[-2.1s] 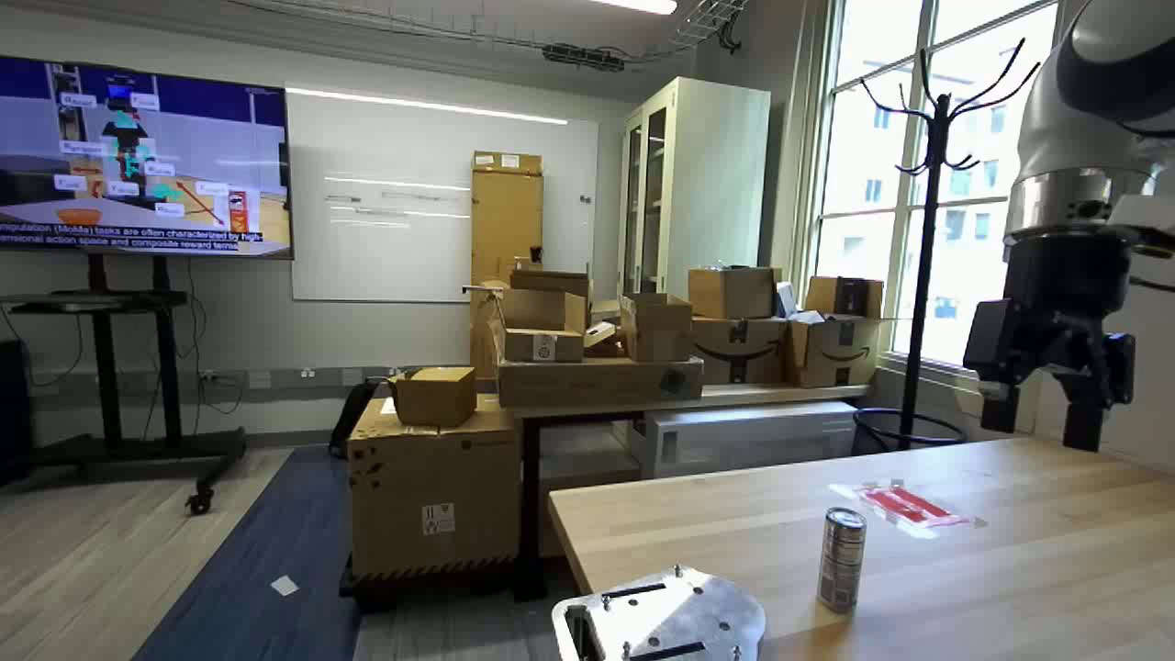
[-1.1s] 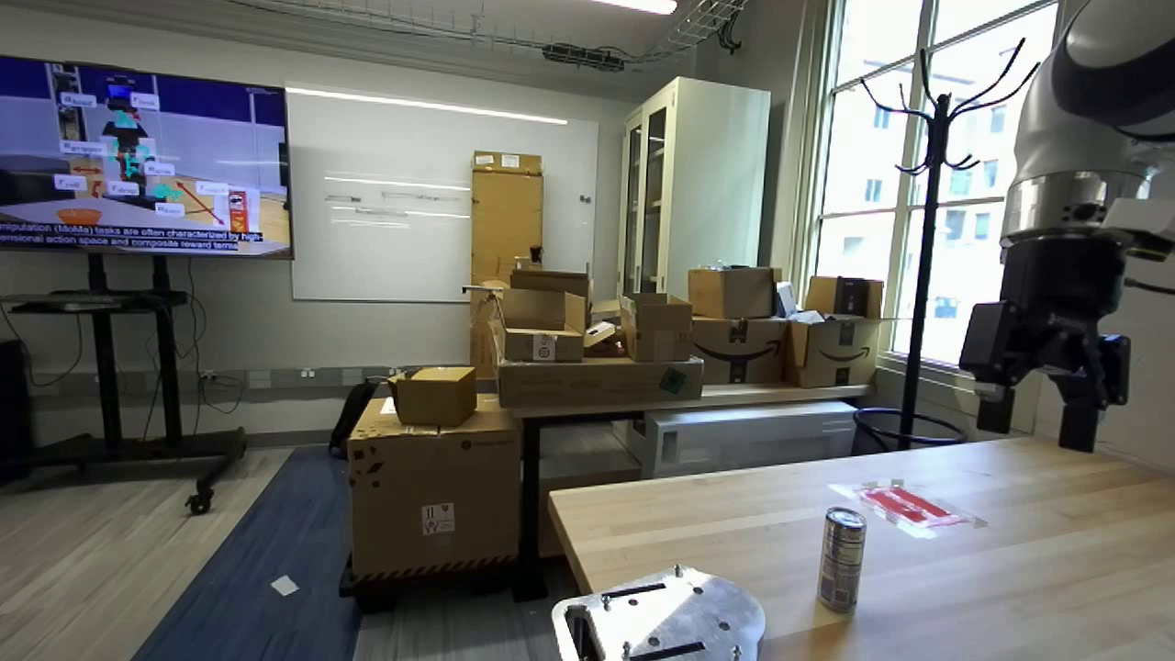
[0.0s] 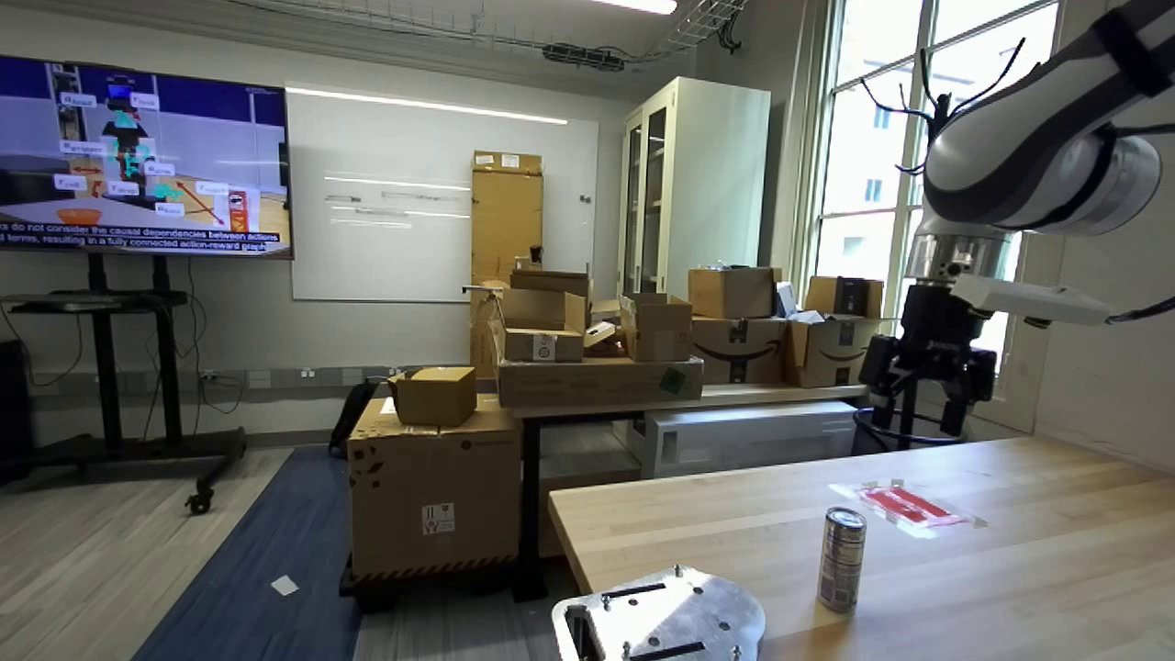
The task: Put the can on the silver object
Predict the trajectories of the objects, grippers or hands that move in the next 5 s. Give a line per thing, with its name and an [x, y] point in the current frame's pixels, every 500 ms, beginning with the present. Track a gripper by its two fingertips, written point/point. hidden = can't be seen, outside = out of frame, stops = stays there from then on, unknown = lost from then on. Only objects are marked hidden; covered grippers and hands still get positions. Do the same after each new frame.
silver drink can: [841, 560] [841, 560] [841, 560] [841, 560] [841, 560] [841, 560] [841, 560] [841, 560] [845, 550] [852, 530] [860, 511]
gripper: [943, 432]/[883, 428] [900, 445]/[845, 443] [884, 469]/[830, 468] [877, 494]/[824, 494] [873, 509]/[821, 510] [875, 529]/[822, 532] [875, 535]/[823, 538] [873, 537]/[823, 540] [862, 544]/[830, 546] [862, 538]/[830, 540] [883, 498]/[850, 499]

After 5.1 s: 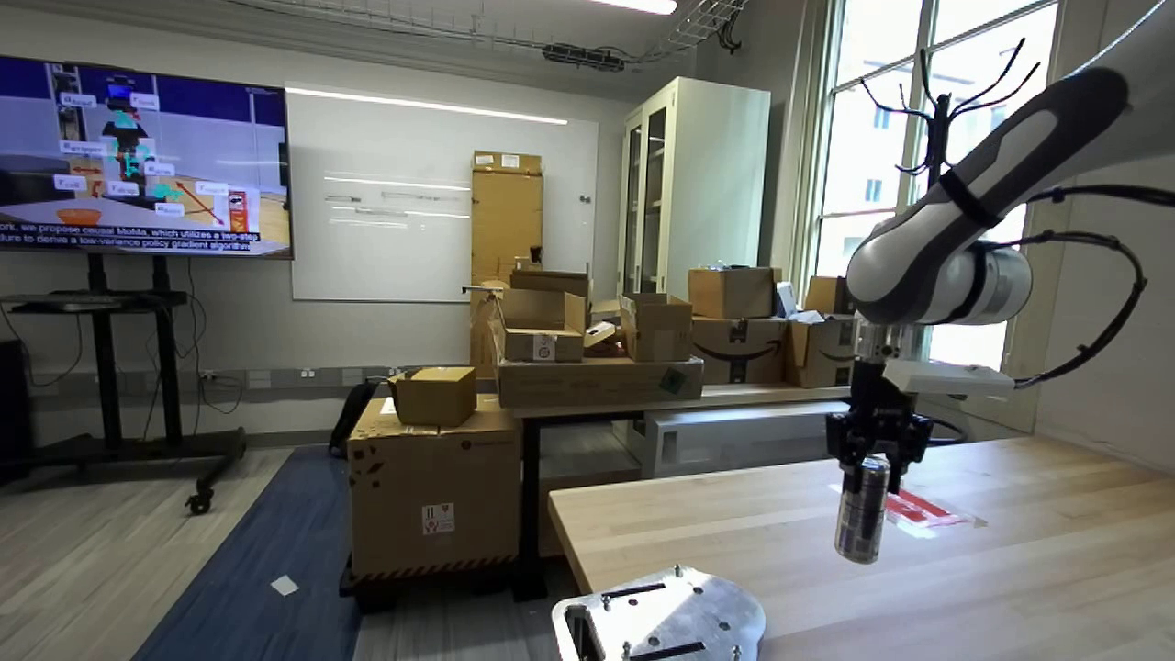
silver drink can: [861, 509] [837, 477] [782, 494] [744, 523] [703, 528] [681, 544] [676, 556] [674, 567] stops
gripper: [886, 492]/[853, 493] [862, 452]/[831, 456] [805, 470]/[775, 480] [765, 498]/[737, 511] [722, 502]/[694, 516] [700, 520]/[672, 534] [695, 530]/[666, 543] [694, 541]/[666, 553] [692, 543]/[663, 555] [702, 534]/[655, 553] [712, 470]/[664, 483]

